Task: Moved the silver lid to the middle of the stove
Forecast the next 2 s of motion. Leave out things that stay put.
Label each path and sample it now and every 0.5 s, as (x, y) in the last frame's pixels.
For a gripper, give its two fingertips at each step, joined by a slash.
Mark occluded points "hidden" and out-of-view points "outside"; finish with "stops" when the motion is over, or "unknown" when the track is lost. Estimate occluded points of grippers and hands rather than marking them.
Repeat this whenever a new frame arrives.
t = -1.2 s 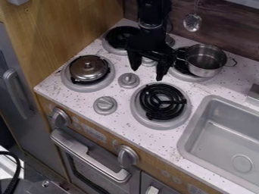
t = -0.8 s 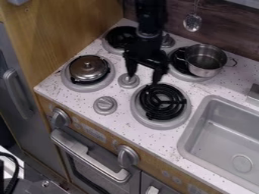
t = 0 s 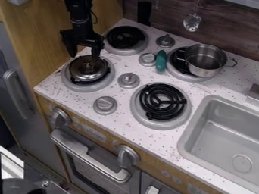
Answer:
silver lid: (89, 68) (88, 68) (87, 67) (98, 65) (128, 65)
black robot gripper: (73, 57)/(95, 61) (78, 63)/(95, 66) (83, 65)/(92, 67) (100, 65)/(106, 66) (153, 79)/(158, 81)

